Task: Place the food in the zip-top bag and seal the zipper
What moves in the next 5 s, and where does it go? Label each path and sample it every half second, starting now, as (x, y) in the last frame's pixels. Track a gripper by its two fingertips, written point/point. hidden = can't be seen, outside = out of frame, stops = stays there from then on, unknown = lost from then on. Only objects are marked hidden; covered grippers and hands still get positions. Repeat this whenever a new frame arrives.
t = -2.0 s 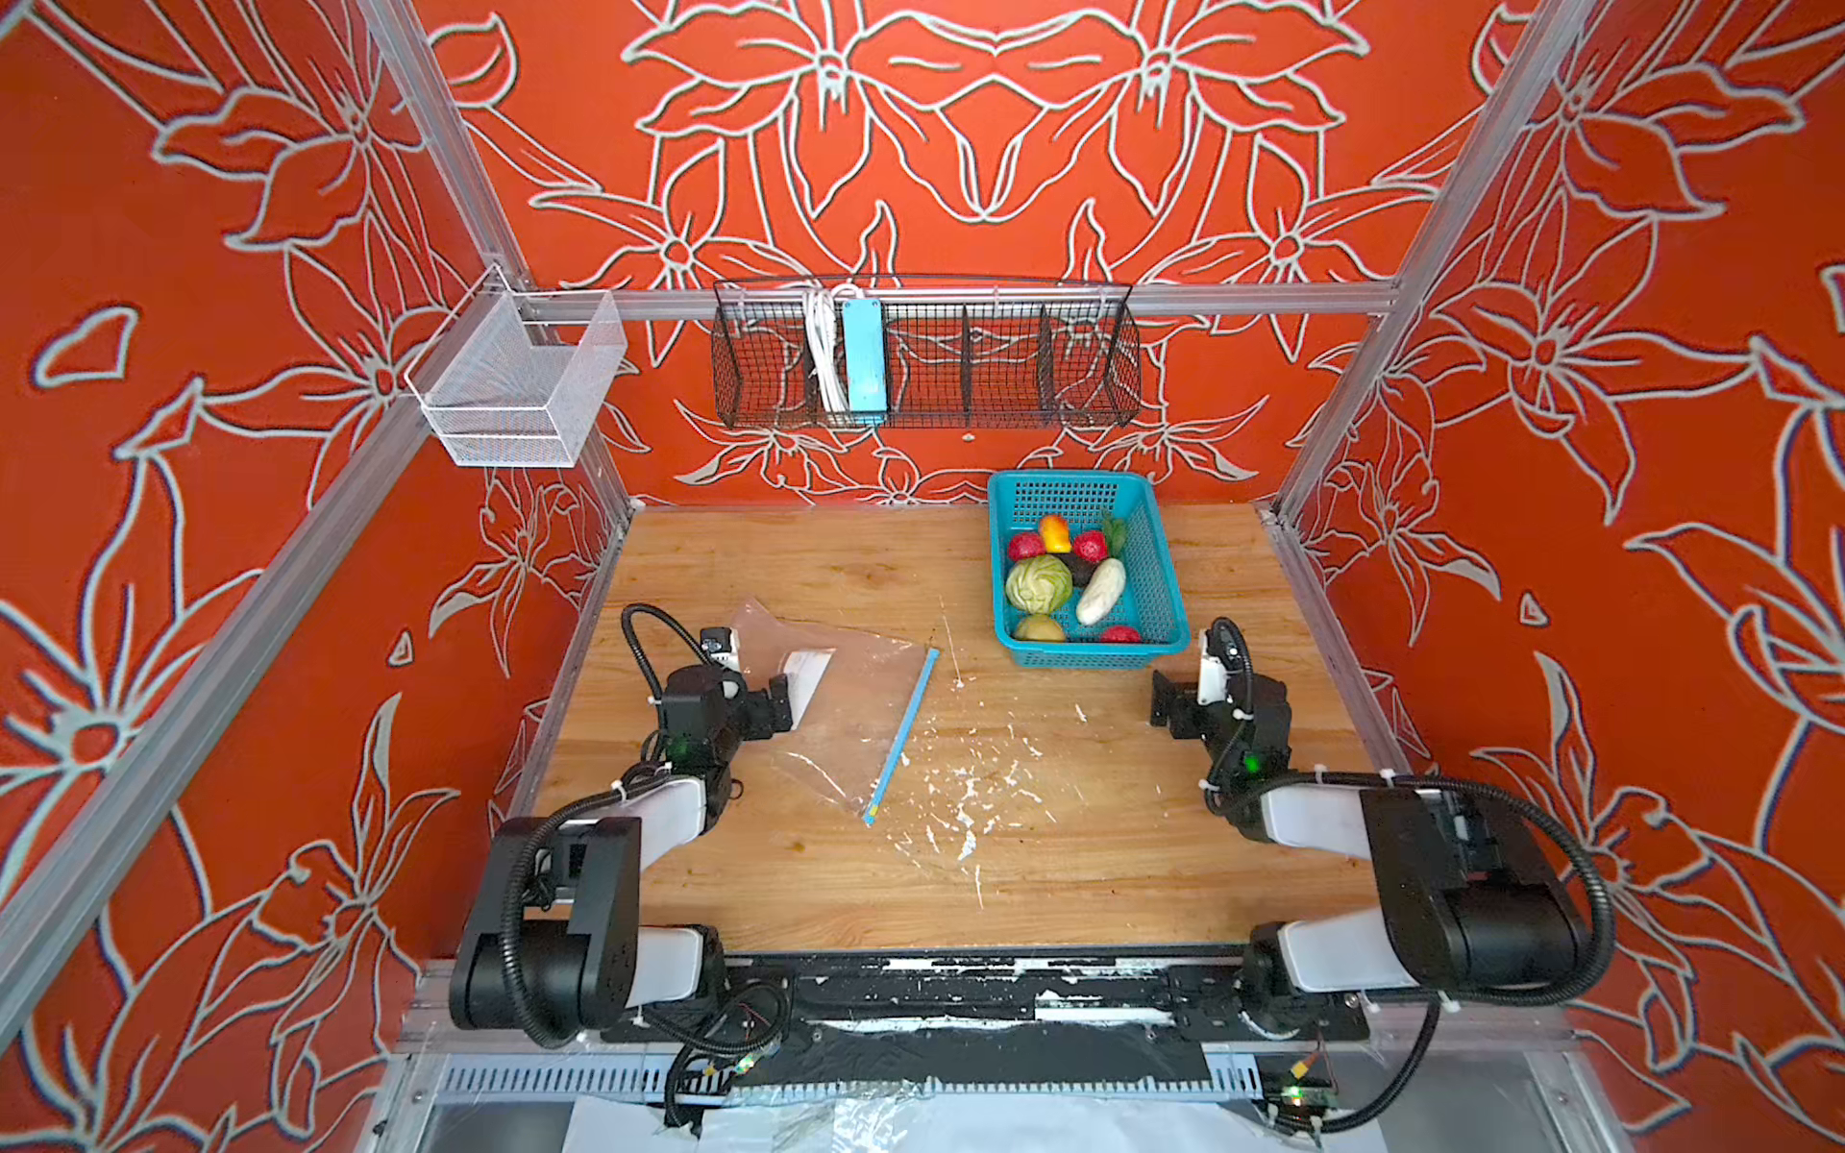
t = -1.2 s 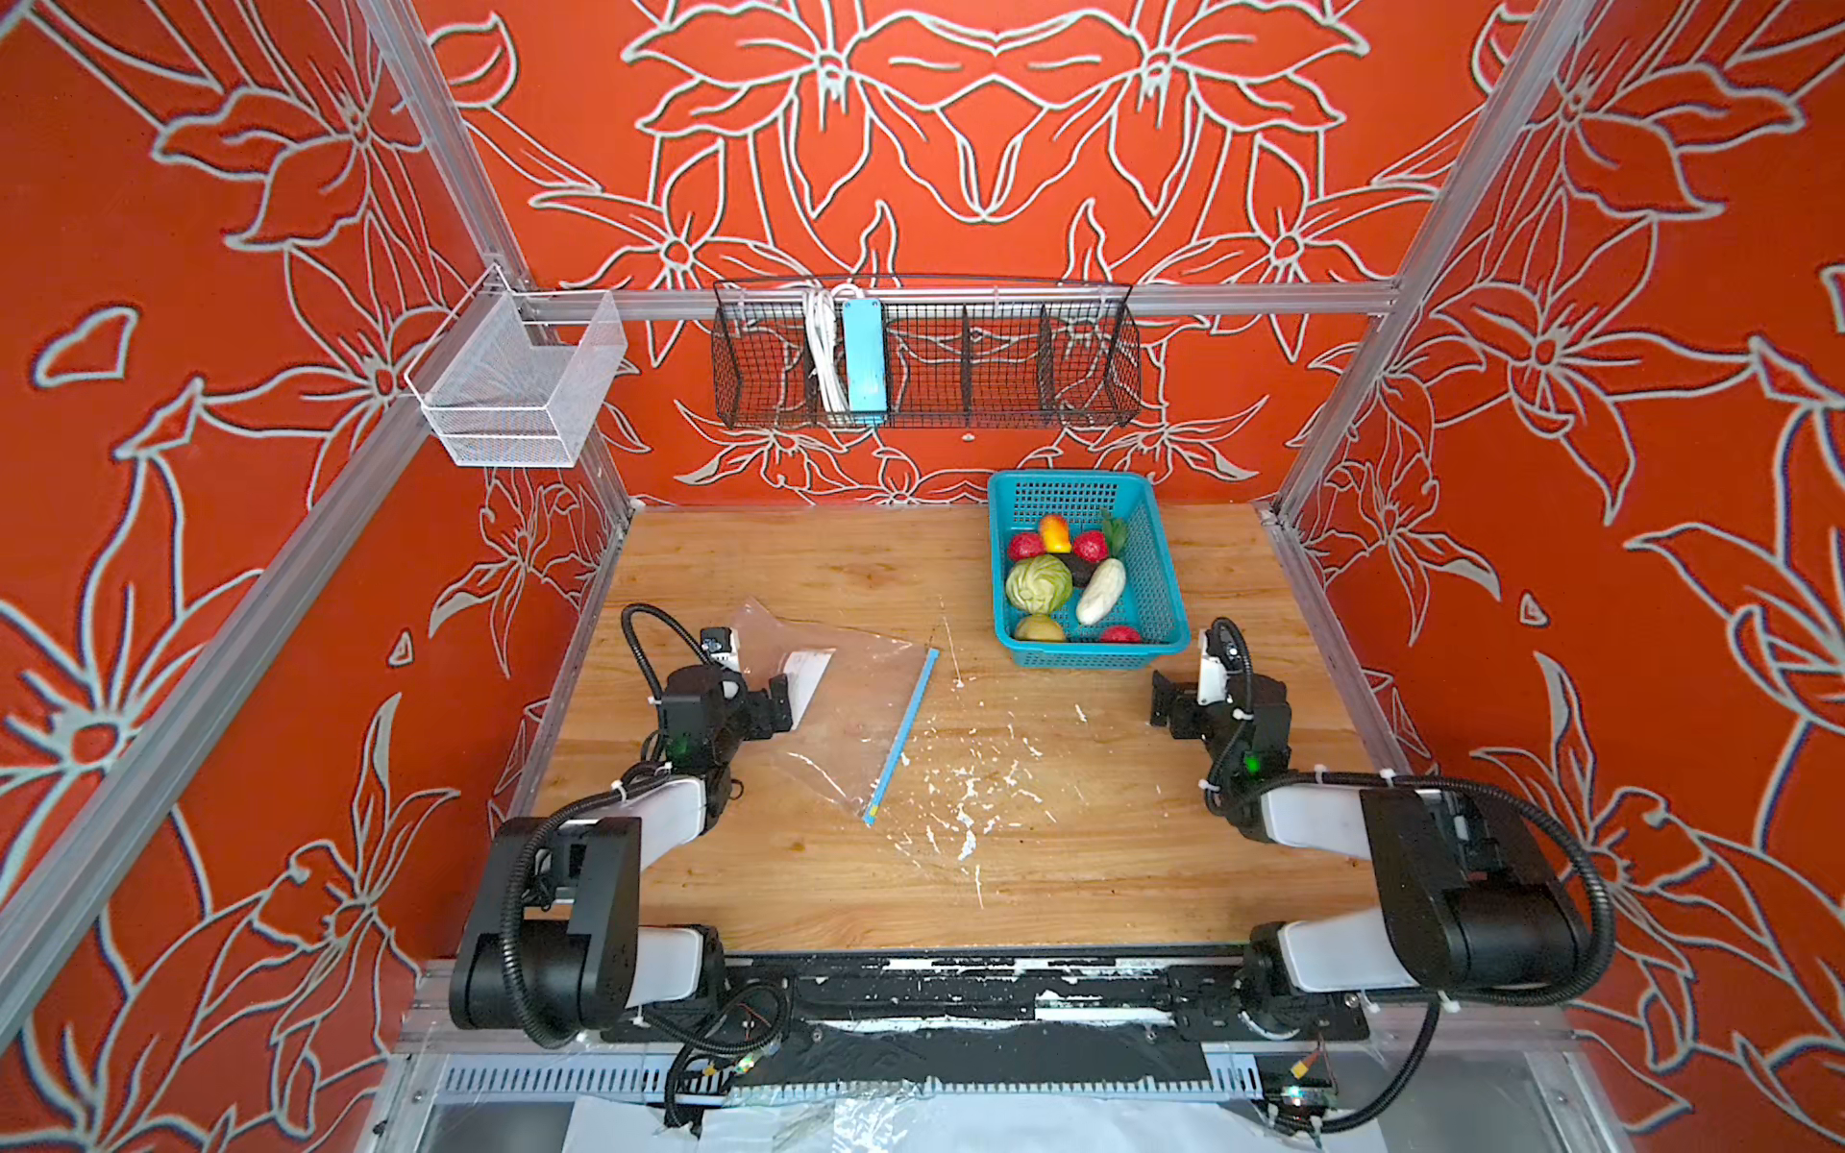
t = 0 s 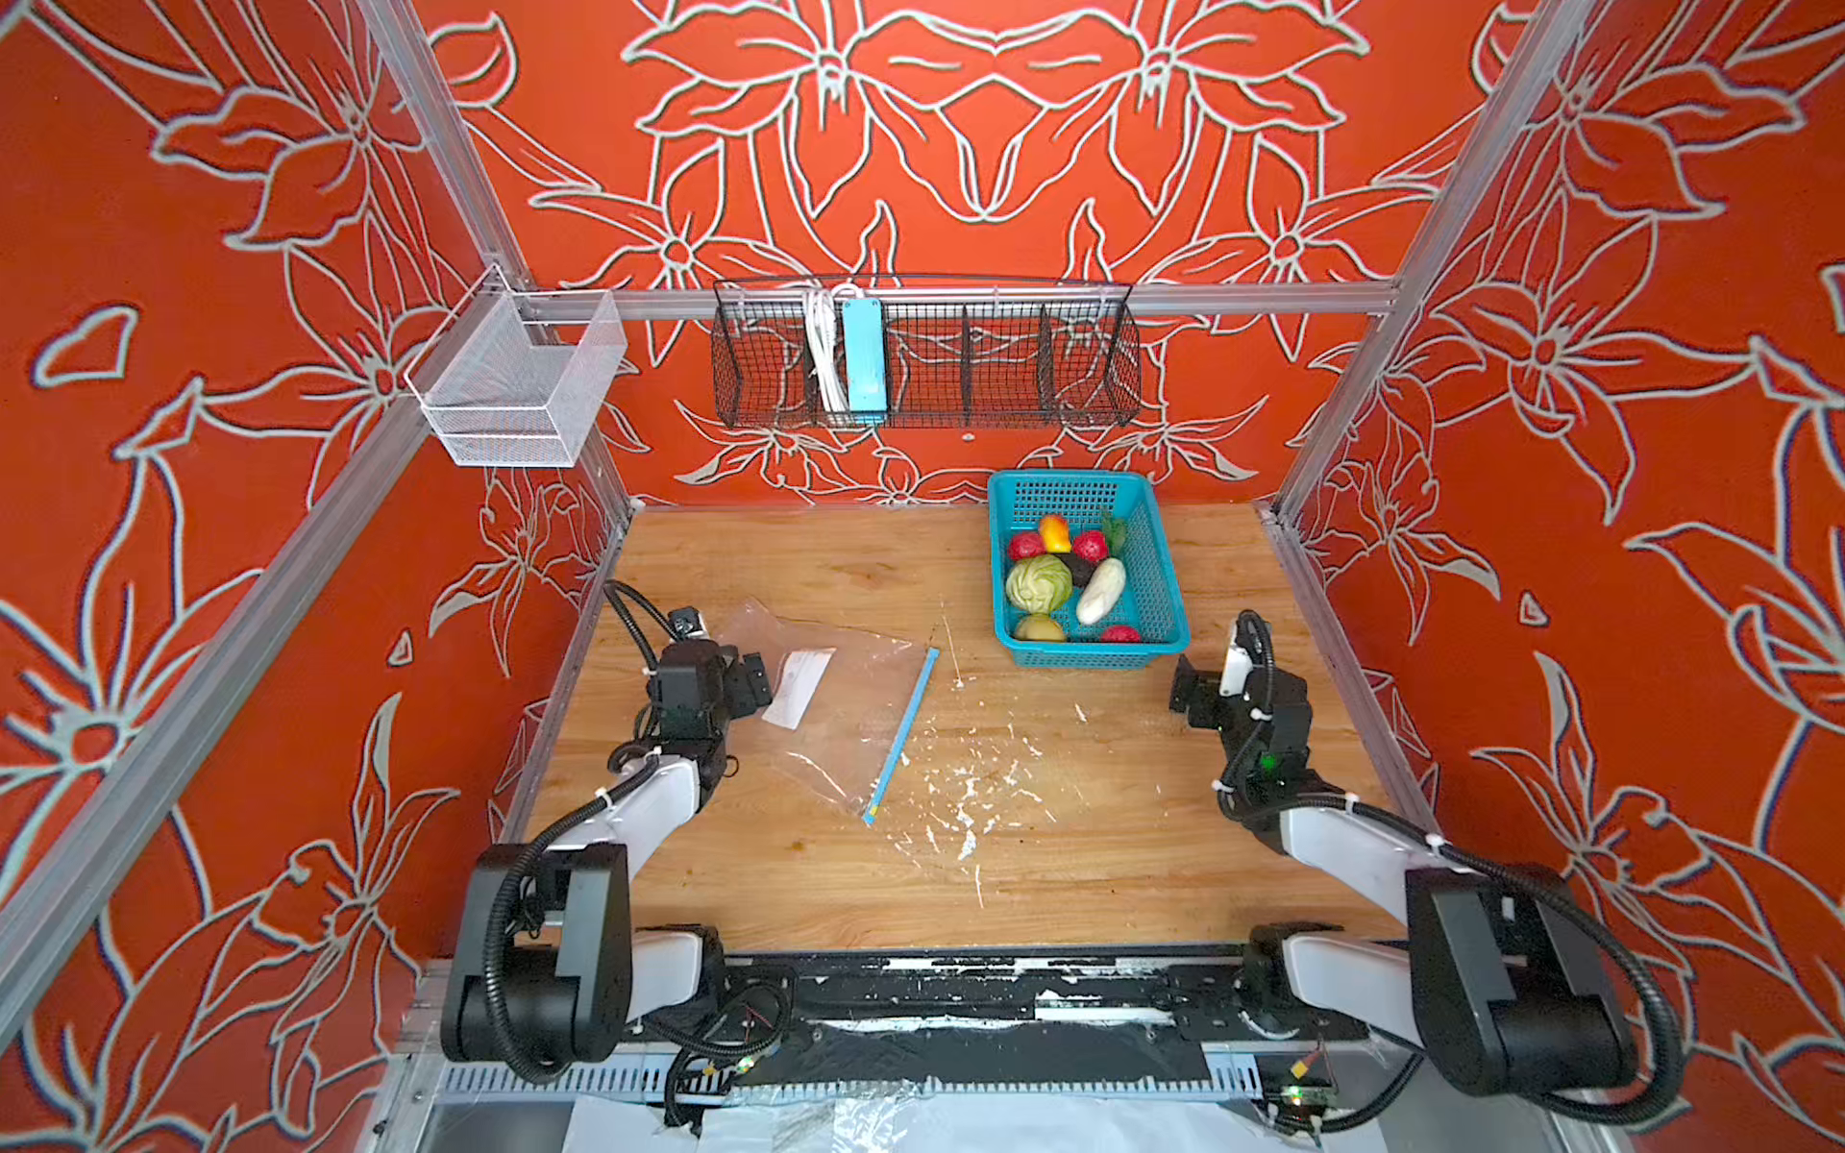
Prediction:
left gripper: (758, 657)/(767, 703) (764, 614)/(781, 657) (859, 608)/(871, 660) (919, 669)/(918, 720) (951, 708)/(942, 750) (935, 718)/(924, 758) (928, 721)/(917, 758) (921, 723)/(910, 758) (908, 735)/(902, 744) (920, 718)/(914, 726) (934, 706)/(928, 715)
right gripper: (1182, 660)/(1173, 706) (1191, 608)/(1179, 654) (1165, 574)/(1153, 620) (1132, 552)/(1120, 598) (1113, 534)/(1101, 580) (1113, 527)/(1101, 574) (1113, 527)/(1101, 575) (1113, 527)/(1101, 576) (1110, 507)/(1098, 551) (1070, 516)/(1055, 559) (1041, 519)/(1035, 562)

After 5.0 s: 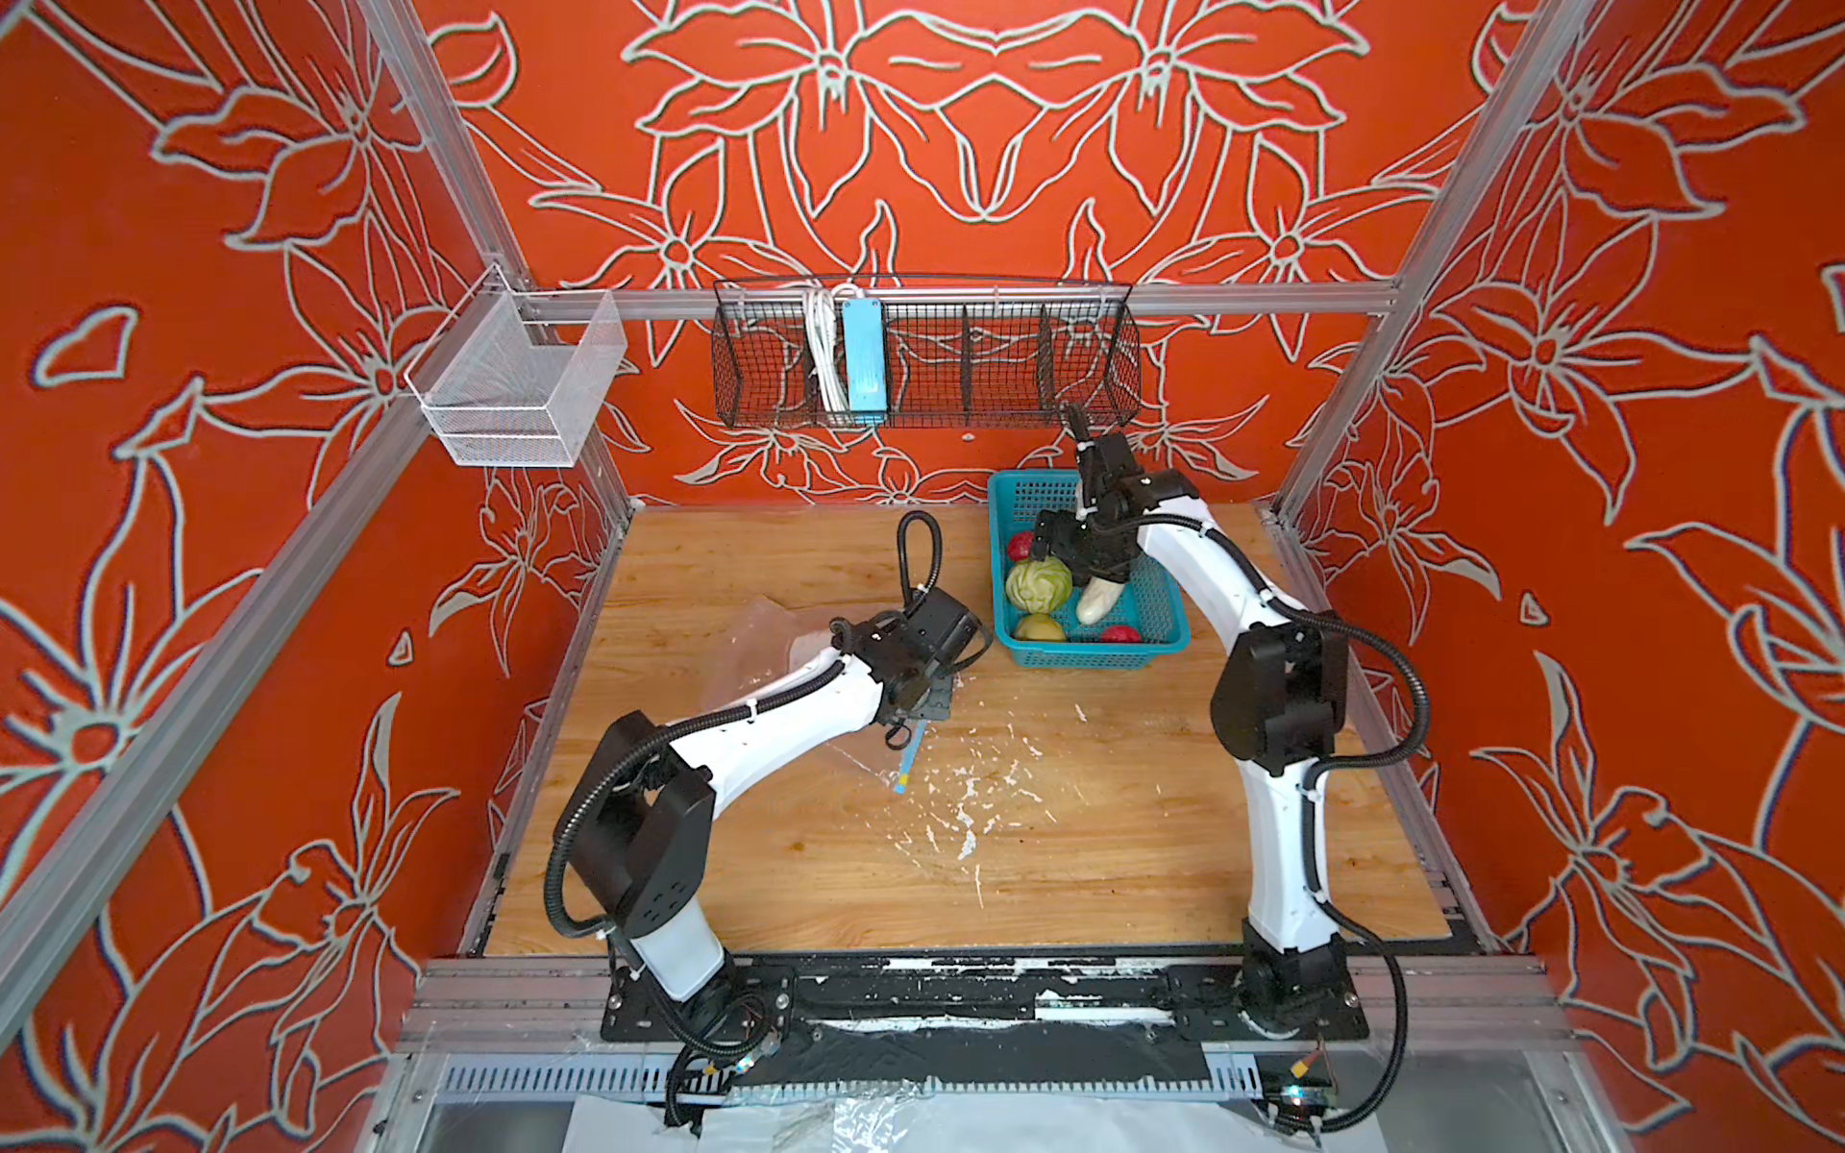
clear zip-top bag with blue zipper: (827, 686) (836, 680) (836, 675) (836, 672) (838, 669) (853, 662) (868, 654) (876, 646) stops
green cabbage: (1038, 585) (1038, 585) (1038, 588) (1038, 593) (1049, 571) (1050, 553) (1058, 556) (1052, 562) (1015, 585) (1008, 606) (994, 624)
left gripper: (934, 706)/(928, 715) (939, 699)/(933, 708) (934, 692)/(928, 700) (932, 689)/(926, 698) (933, 682)/(930, 691) (946, 671)/(943, 680) (960, 657)/(957, 666) (963, 646)/(960, 654) stops
right gripper: (1041, 519)/(1035, 562) (1033, 529)/(1037, 569) (1038, 539)/(1052, 579) (1045, 551)/(1062, 589) (1058, 542)/(1082, 575) (1059, 534)/(1087, 568) (1072, 542)/(1096, 576) (1067, 556)/(1096, 591) (1029, 576)/(1058, 611) (1020, 598)/(1048, 632) (1006, 615)/(1032, 650)

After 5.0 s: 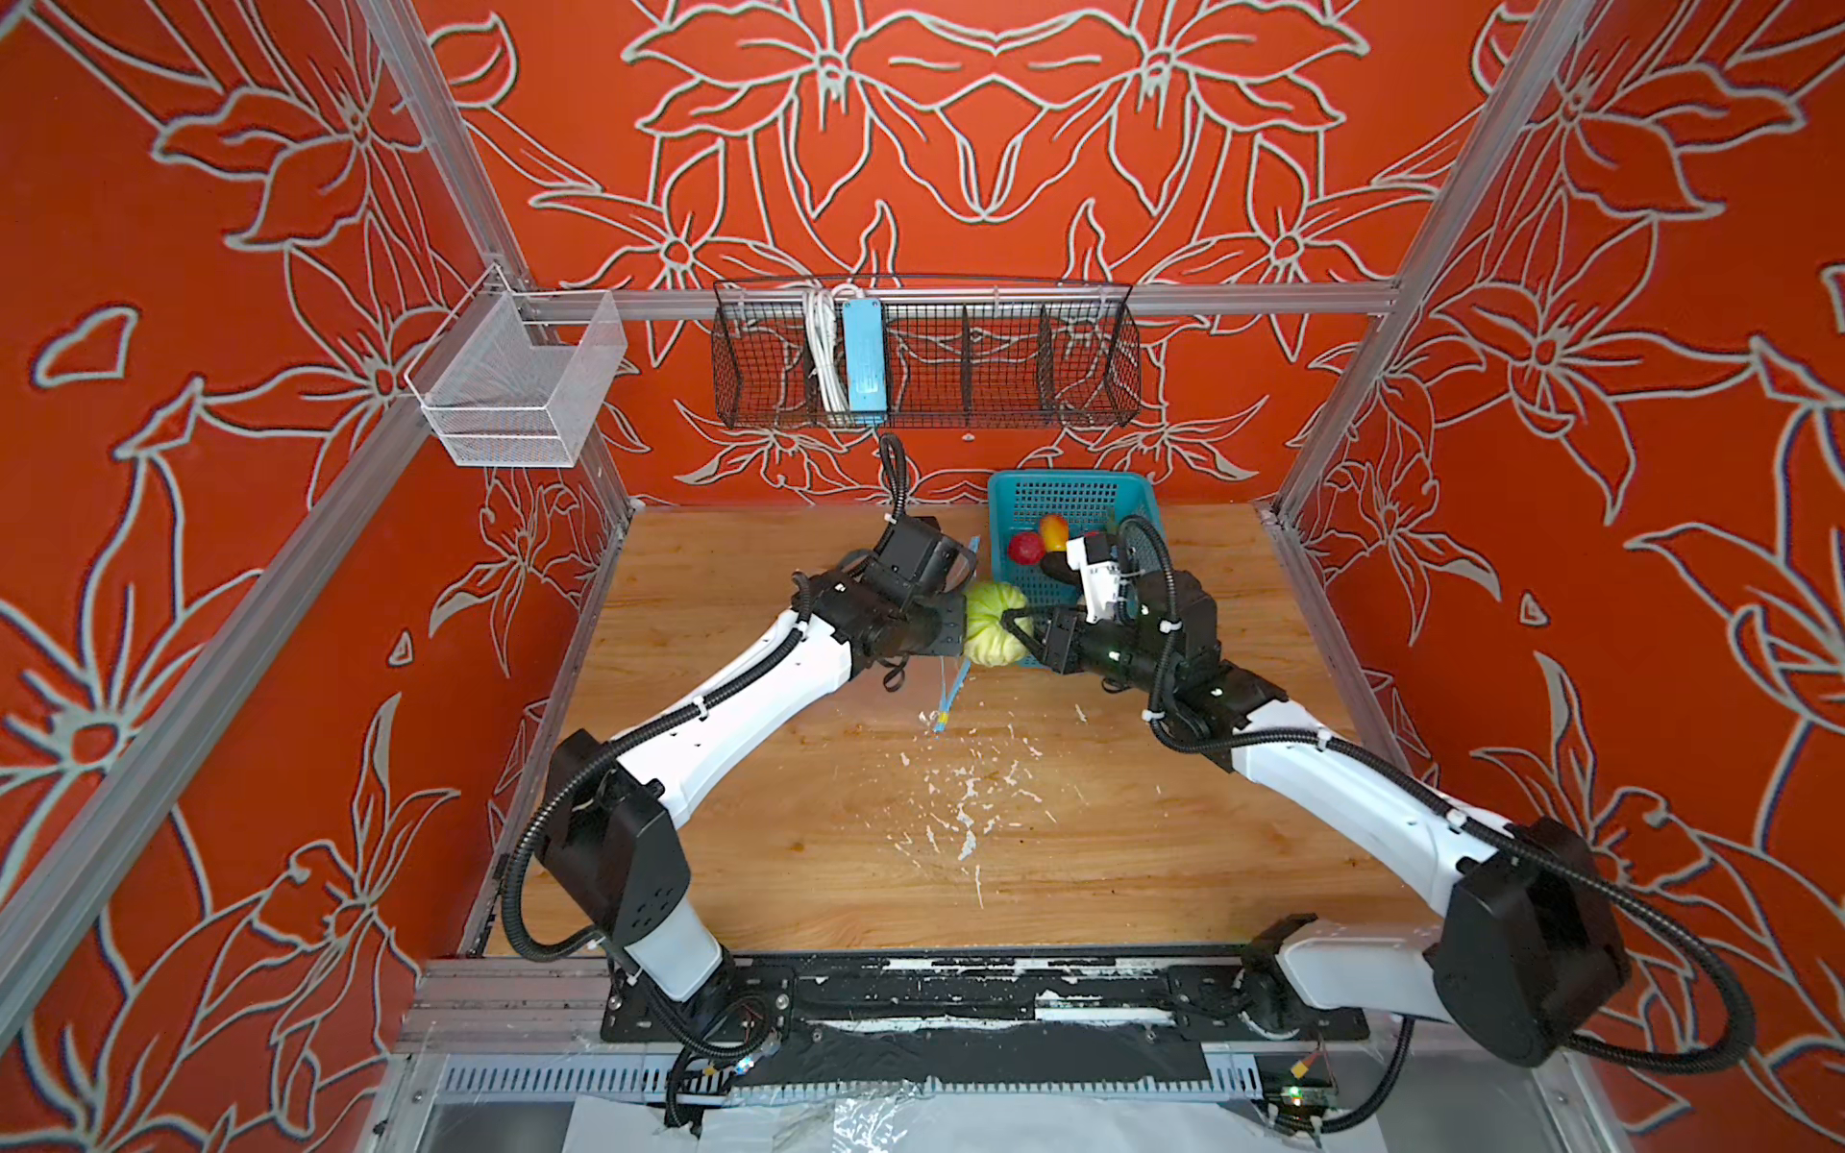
green cabbage: (995, 623) (986, 640) (972, 628) (937, 639) (916, 636) (905, 633) (897, 638) stops
left gripper: (960, 634)/(957, 643) (957, 626)/(954, 634) (951, 626)/(949, 634) (958, 618)/(955, 626) (952, 615)/(949, 623) (944, 616)/(941, 625) (934, 617)/(931, 626) (922, 617)/(920, 626) stops
right gripper: (1006, 614)/(1032, 649) (997, 631)/(1023, 663) (977, 617)/(1003, 651) (955, 620)/(973, 657) (946, 611)/(960, 650) (948, 603)/(960, 645) (965, 592)/(978, 633) (995, 576)/(1012, 614) (1020, 553)/(1020, 592) (1034, 528)/(1030, 573) (1023, 513)/(1025, 562)

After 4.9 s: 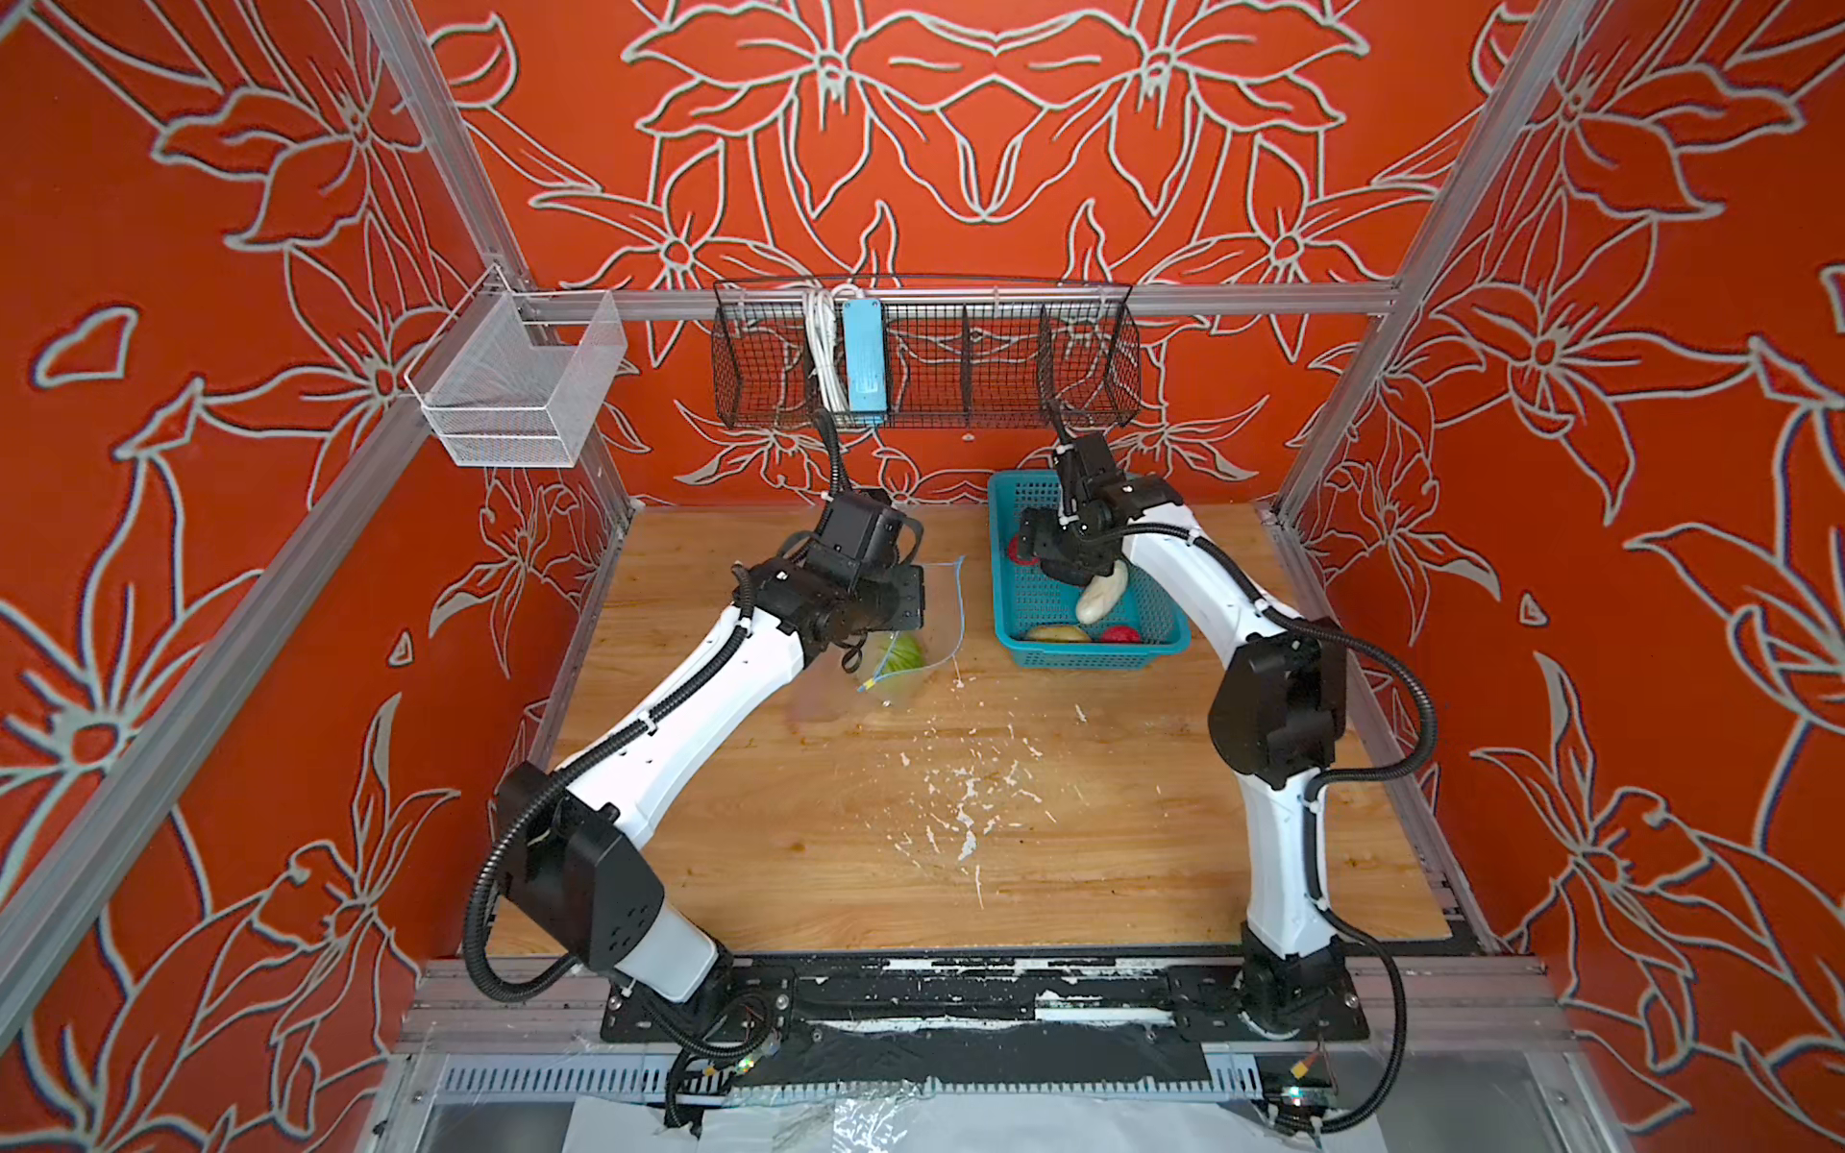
left gripper: (917, 611)/(914, 620) (911, 614)/(908, 623) (905, 614)/(902, 623) (902, 620)/(899, 628) (899, 626)/(896, 634) (902, 626)/(899, 634) (884, 616)/(881, 625) stops

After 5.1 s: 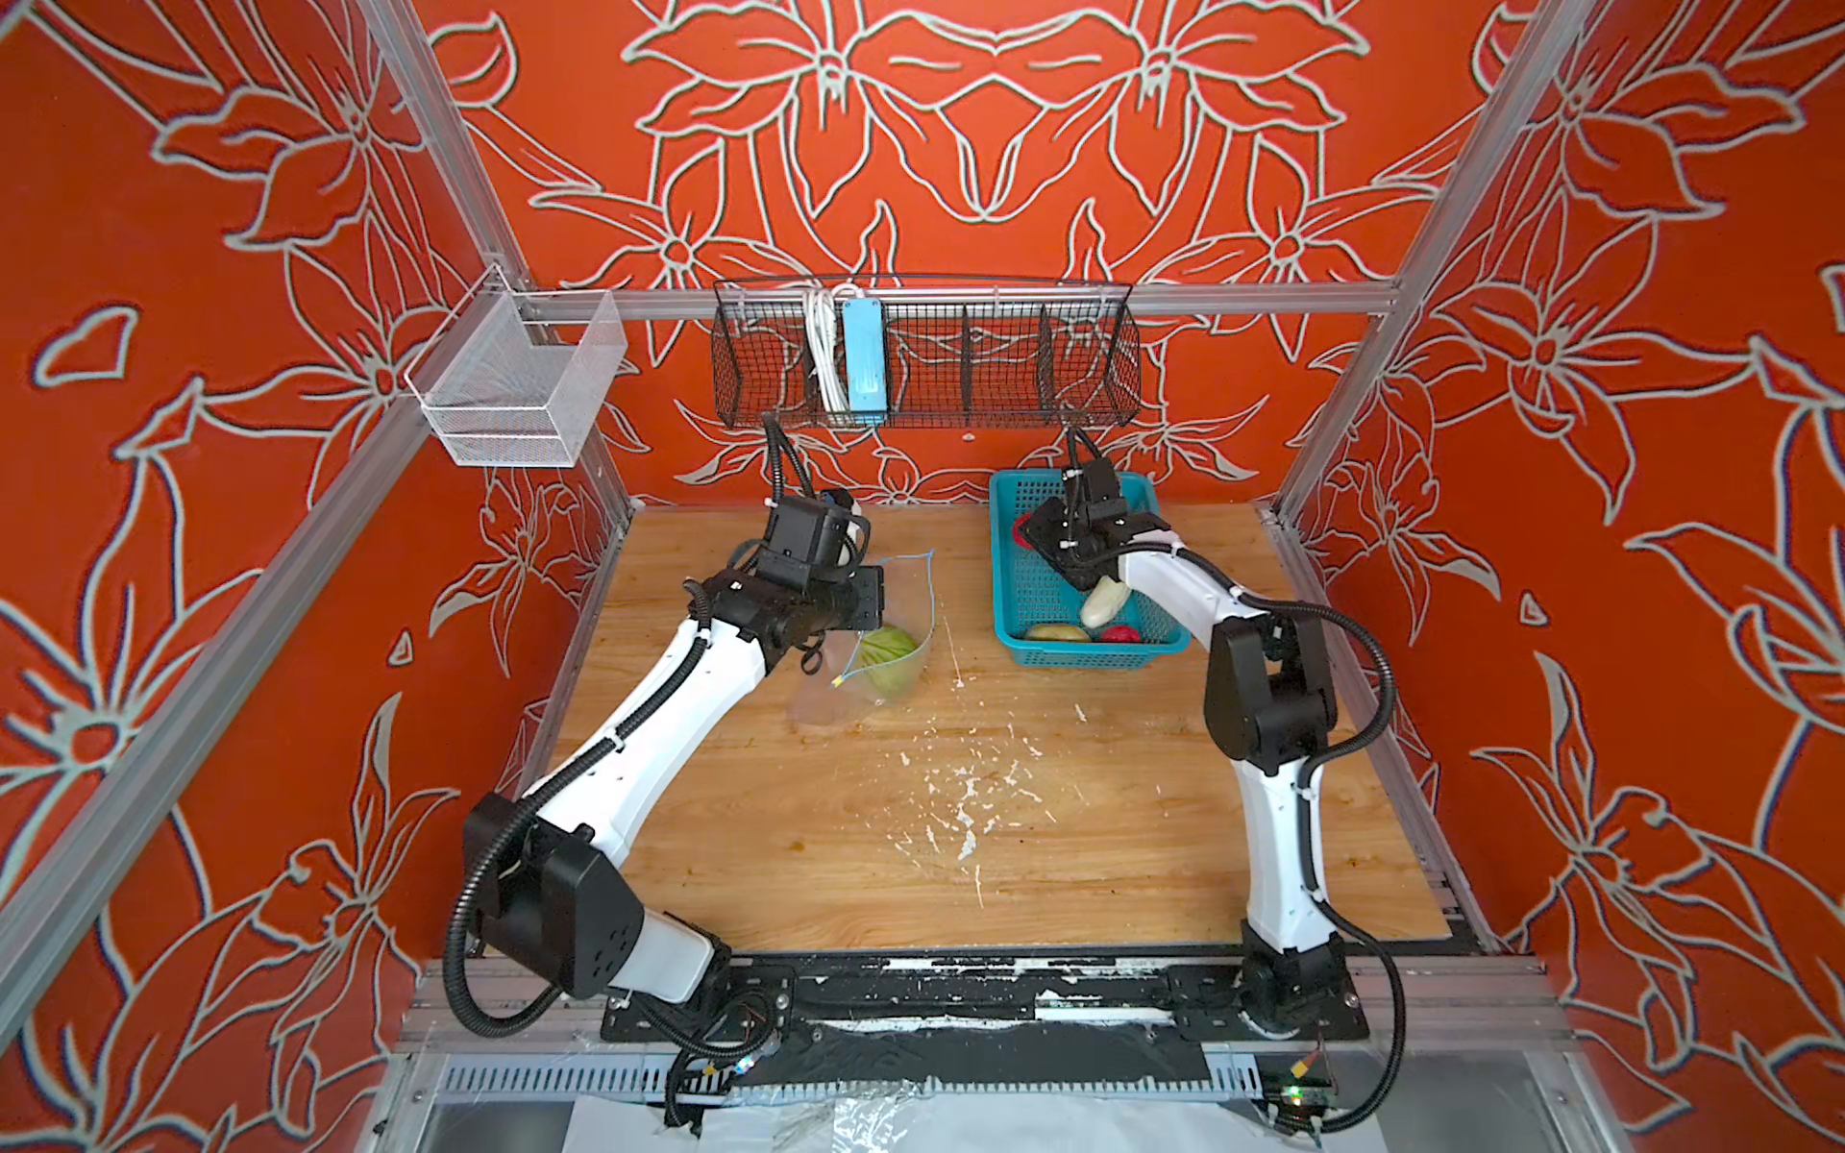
round red fruit: (1029, 533) (1023, 542) (1023, 547) (1006, 538) (971, 536) (938, 557) (915, 571) (902, 585) stops
left gripper: (876, 611)/(873, 620) (871, 611)/(868, 620) (873, 614)/(870, 622) (876, 614)/(873, 623) (876, 614)/(873, 623) (876, 614)/(873, 623) (876, 614)/(873, 623) (876, 614)/(873, 623) (874, 612)/(871, 620) (876, 594)/(873, 602) (879, 572)/(876, 581)
right gripper: (1023, 522)/(1041, 551) (1020, 530)/(1035, 562) (1018, 535)/(1035, 567) (1000, 529)/(1017, 560) (968, 527)/(985, 559) (932, 549)/(950, 578) (912, 563)/(929, 591) (896, 576)/(914, 605) stops

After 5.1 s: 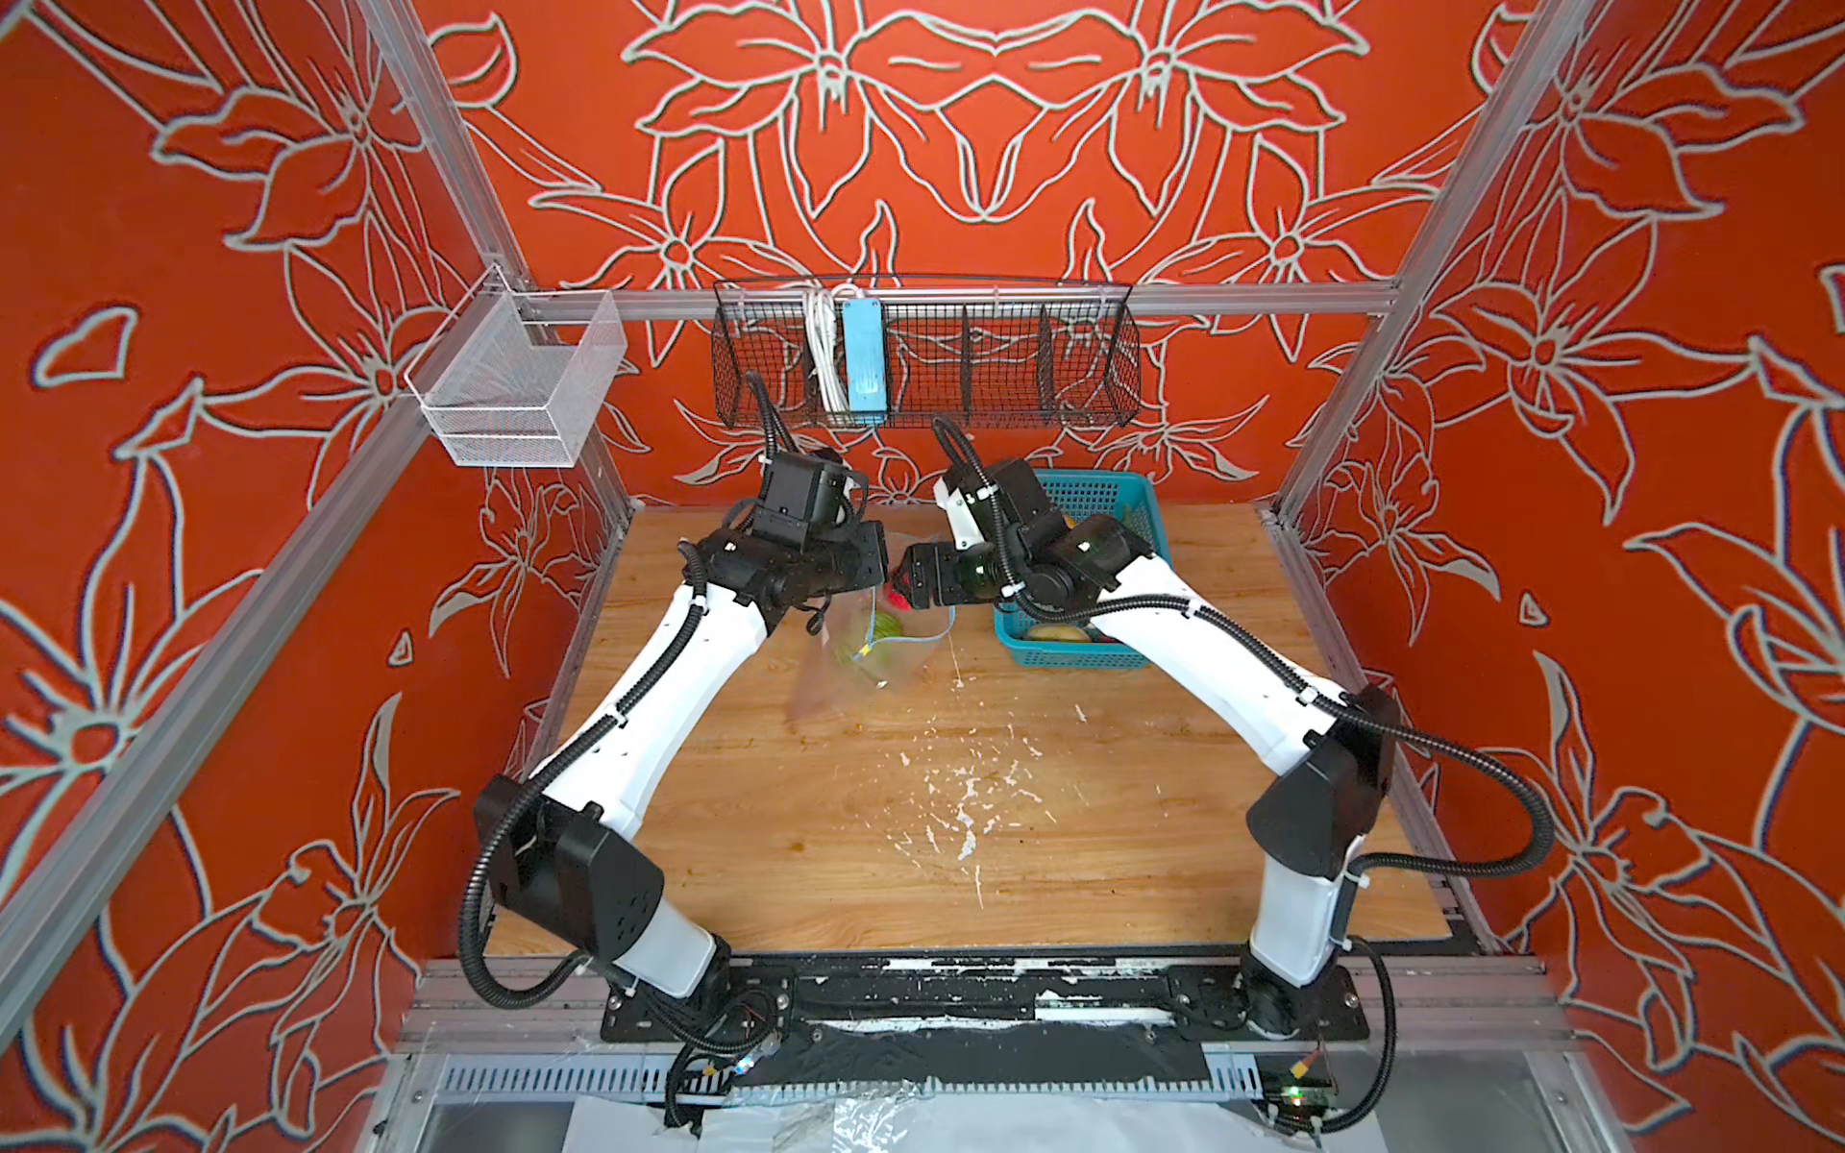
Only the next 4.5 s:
green cabbage: (873, 643) (858, 642) (836, 640) stops
round red fruit: (902, 591) (899, 646) (871, 649) stops
right gripper: (899, 568)/(908, 605) (921, 563)/(920, 609) (969, 539)/(966, 585) (1006, 525)/(1003, 571) (1023, 545)/(1026, 594) (995, 533)/(1006, 579) (997, 533)/(1009, 576) (1013, 530)/(1022, 574) stops

